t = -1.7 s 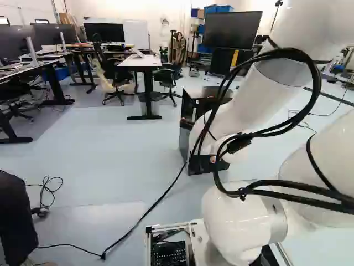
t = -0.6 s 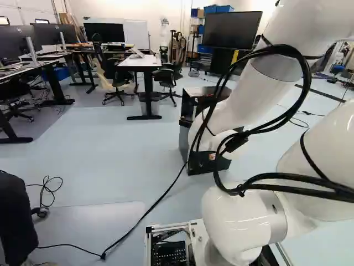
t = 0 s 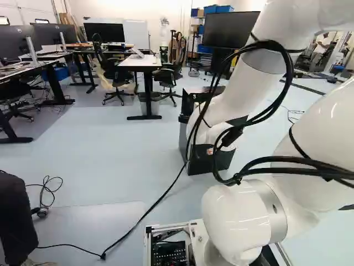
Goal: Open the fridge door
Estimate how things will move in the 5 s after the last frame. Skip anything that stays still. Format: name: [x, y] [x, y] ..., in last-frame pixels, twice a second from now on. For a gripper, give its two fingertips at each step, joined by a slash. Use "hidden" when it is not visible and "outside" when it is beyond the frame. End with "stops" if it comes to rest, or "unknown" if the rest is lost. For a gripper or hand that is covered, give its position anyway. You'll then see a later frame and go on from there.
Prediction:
robot gripper: [196, 103]/[224, 105] [195, 102]/[222, 105] [194, 101]/[219, 105] [194, 100]/[216, 105] [192, 99]/[211, 107] [192, 98]/[207, 110] [191, 99]/[204, 113] [192, 101]/[202, 117] [193, 105]/[200, 122] [194, 108]/[198, 126] [194, 111]/[196, 130]

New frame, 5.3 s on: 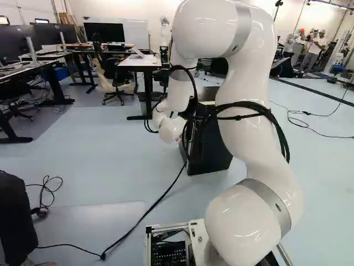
robot gripper: [194, 112]/[195, 131] [194, 114]/[194, 133] [194, 115]/[193, 134] [195, 119]/[194, 137] [195, 119]/[194, 137] [195, 119]/[194, 138] [196, 120]/[194, 138] [196, 121]/[195, 139] [197, 121]/[195, 140] [197, 122]/[195, 140] [200, 123]/[197, 141]

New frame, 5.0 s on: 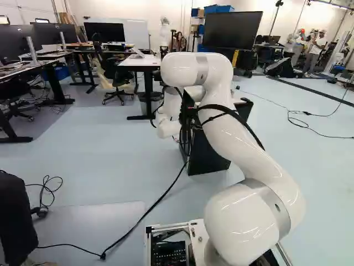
black mini fridge door: [216, 139] [221, 143] [229, 148] [238, 152] [243, 154] [246, 155] stops
black cable: [134, 226] [135, 225] [137, 224] [139, 221] [141, 220] stops
robot gripper: [200, 123]/[197, 141] [210, 128]/[206, 147] [226, 134]/[221, 153] [242, 141]/[236, 162] [249, 144]/[243, 165] [250, 145]/[244, 166] [247, 142]/[242, 163] [244, 139]/[238, 160] [244, 129]/[240, 150] [245, 118]/[241, 139] [245, 115]/[242, 136]

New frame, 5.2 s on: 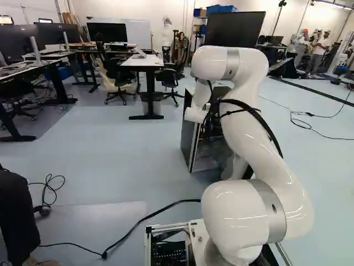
black mini fridge door: [246, 155] [246, 155] [247, 155] [251, 155] [258, 155] [262, 155] stops
black cable: [142, 220] [142, 220] [142, 220] [144, 223] [145, 236] [144, 242] stops
robot gripper: [246, 114]/[242, 135] [247, 114]/[243, 135] [253, 113]/[249, 134] [262, 114]/[258, 135] [269, 115]/[265, 136] [273, 117]/[269, 137] [276, 118]/[271, 139] [277, 121]/[272, 142] [275, 124]/[270, 145] [267, 124]/[263, 146] [259, 122]/[256, 144]

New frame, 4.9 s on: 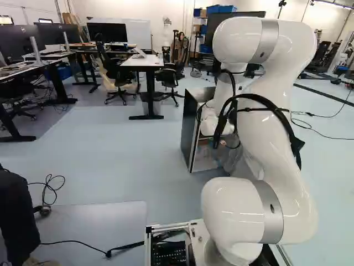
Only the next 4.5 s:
robot gripper: [259, 122]/[256, 145] [258, 121]/[256, 144] [255, 118]/[255, 140] [250, 114]/[254, 135] [239, 110]/[252, 127] [224, 107]/[246, 118] [210, 104]/[238, 110] [202, 103]/[231, 106] [200, 103]/[230, 105] [198, 102]/[228, 104]

